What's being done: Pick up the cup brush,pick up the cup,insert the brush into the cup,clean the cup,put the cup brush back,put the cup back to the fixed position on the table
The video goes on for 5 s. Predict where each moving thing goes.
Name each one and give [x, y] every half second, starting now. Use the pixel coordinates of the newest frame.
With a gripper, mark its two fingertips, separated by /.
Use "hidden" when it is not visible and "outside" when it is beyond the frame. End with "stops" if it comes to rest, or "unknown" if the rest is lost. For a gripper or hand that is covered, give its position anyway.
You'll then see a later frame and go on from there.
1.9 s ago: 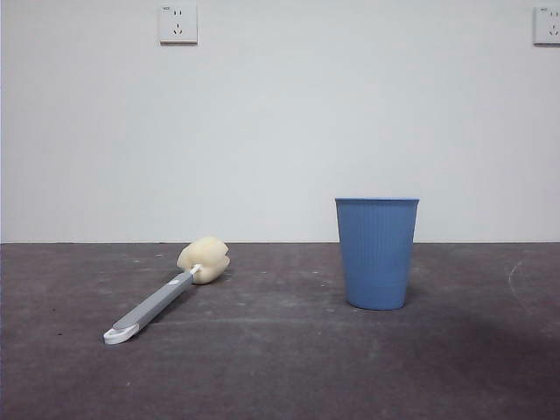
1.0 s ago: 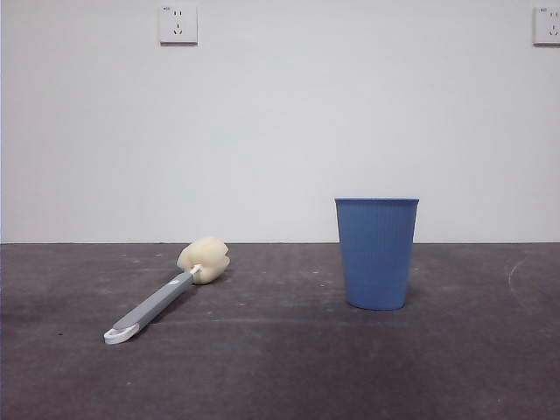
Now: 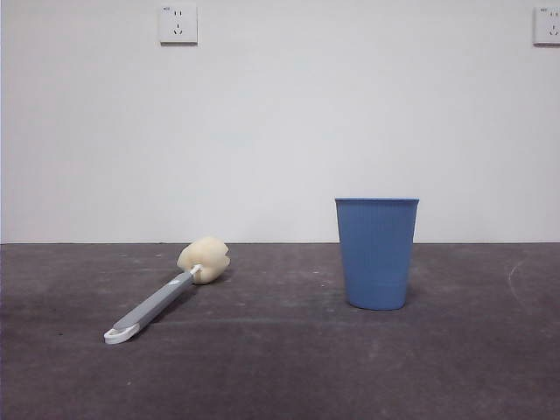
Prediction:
cup brush with grey handle and sponge head: [171, 288] [171, 288] [171, 288] [171, 288] [171, 288] [171, 288] [175, 287] [179, 258] [168, 145] [118, 81] [107, 68]
left gripper: outside outside [79, 159]/[161, 141] [84, 284]/[171, 295] [89, 310]/[180, 323] [128, 314]/[159, 320] [129, 312]/[154, 318] [129, 278]/[150, 284] [111, 160]/[130, 165] [53, 92]/[69, 96] [39, 77]/[54, 82]
right gripper: outside outside outside outside outside outside outside outside [495, 1]/[558, 73] [433, 174]/[499, 214] [378, 258]/[441, 275]

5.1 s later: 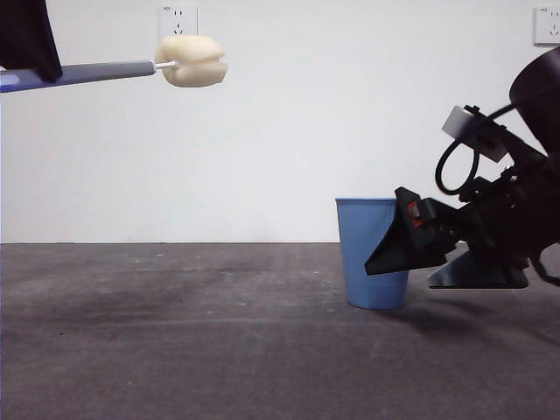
cup brush with grey handle and sponge head: [107, 68] [107, 69] [106, 72] [107, 85] [124, 99] [172, 137] [225, 171] [268, 194] [203, 190] [158, 165] [209, 185]
blue ribbed cup: [377, 252] [377, 252] [382, 247] [394, 234] [438, 183] [477, 181] [452, 173] [419, 170] [402, 168] stops
left gripper: [39, 77]/[53, 82] [39, 77]/[53, 82] [35, 79]/[50, 84] [17, 87]/[30, 93] [0, 98]/[3, 103] [15, 135]/[24, 142] [78, 170]/[84, 178] [166, 202]/[173, 212] [49, 202]/[53, 212] [7, 164]/[8, 174] [53, 188]/[59, 197]
right gripper: [367, 270]/[429, 283] [343, 277]/[400, 282] [344, 271]/[390, 275] [361, 265]/[407, 266] [429, 236]/[473, 217] [512, 240]/[502, 208] [493, 230]/[456, 198] [467, 229]/[428, 195] [448, 231]/[410, 194] stops

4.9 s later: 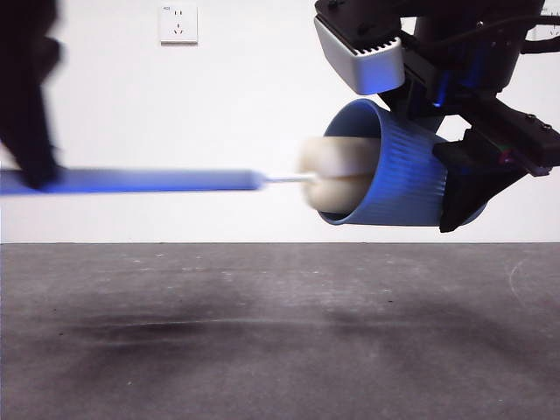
cup brush with grey handle and sponge head: [201, 179] [234, 206] [122, 162] [110, 112] [119, 231] [127, 285] [125, 292] stops
blue ribbed cup: [400, 167] [395, 167] [395, 165] [394, 147] [390, 52] [386, 37] [375, 21] [355, 137] [366, 226] [369, 236] [373, 245]
left gripper: [35, 180]/[41, 189] [118, 218]/[124, 228] [0, 163]/[0, 171] [3, 113]/[5, 118] [61, 256]/[80, 259] [81, 313]/[103, 315] [44, 326]/[136, 308] [11, 173]/[103, 133] [0, 97]/[63, 53] [0, 102]/[60, 58] [0, 107]/[57, 63]
right gripper: [444, 231]/[408, 194] [442, 234]/[404, 195] [437, 230]/[406, 194] [406, 209]/[425, 182] [356, 83]/[437, 72] [345, 61]/[436, 55] [331, 41]/[420, 43] [322, 172]/[389, 166] [338, 263]/[394, 255] [340, 272]/[397, 265] [342, 290]/[408, 283]

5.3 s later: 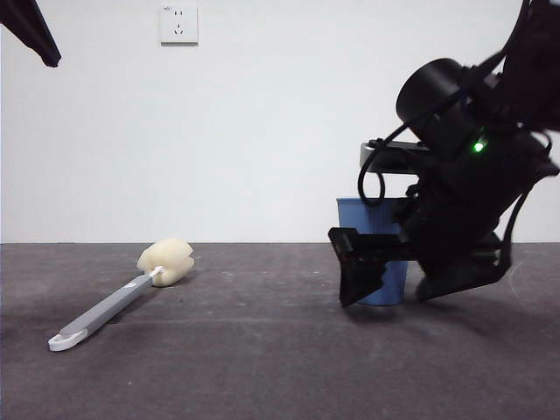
left gripper: [0, 110]/[54, 66] [0, 116]/[48, 73] [0, 132]/[26, 89] [0, 142]/[7, 100] [0, 147]/[3, 104] [0, 147]/[2, 105] outside outside outside outside outside
right gripper: [344, 305]/[420, 297] [415, 244]/[500, 254] [479, 106]/[540, 146] [507, 23]/[526, 56] [513, 40]/[528, 48] stops

